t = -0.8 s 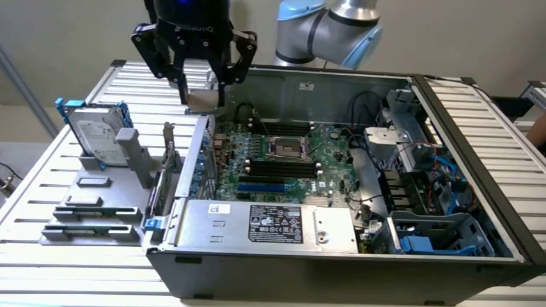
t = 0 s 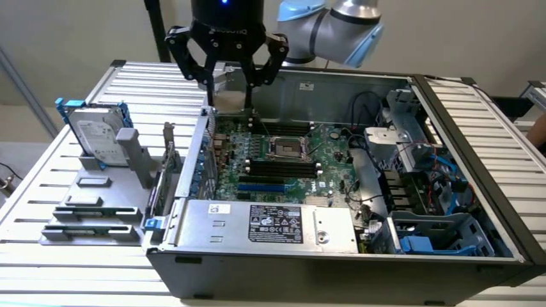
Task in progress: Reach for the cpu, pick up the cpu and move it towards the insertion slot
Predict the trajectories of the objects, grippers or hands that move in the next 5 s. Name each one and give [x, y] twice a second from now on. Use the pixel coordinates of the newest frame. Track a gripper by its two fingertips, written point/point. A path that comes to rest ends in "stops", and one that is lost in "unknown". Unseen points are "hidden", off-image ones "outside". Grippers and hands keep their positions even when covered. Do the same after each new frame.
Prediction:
square silver CPU: [229, 102] [245, 102] [261, 102] [272, 100] [279, 97] [287, 94] [294, 91] [296, 90] stops
gripper: [249, 107]/[217, 105] [265, 108]/[233, 106] [280, 107]/[250, 105] [292, 104]/[263, 103] [300, 101]/[272, 99] [305, 97]/[279, 95] [309, 95]/[283, 93] [310, 93]/[286, 92] stops

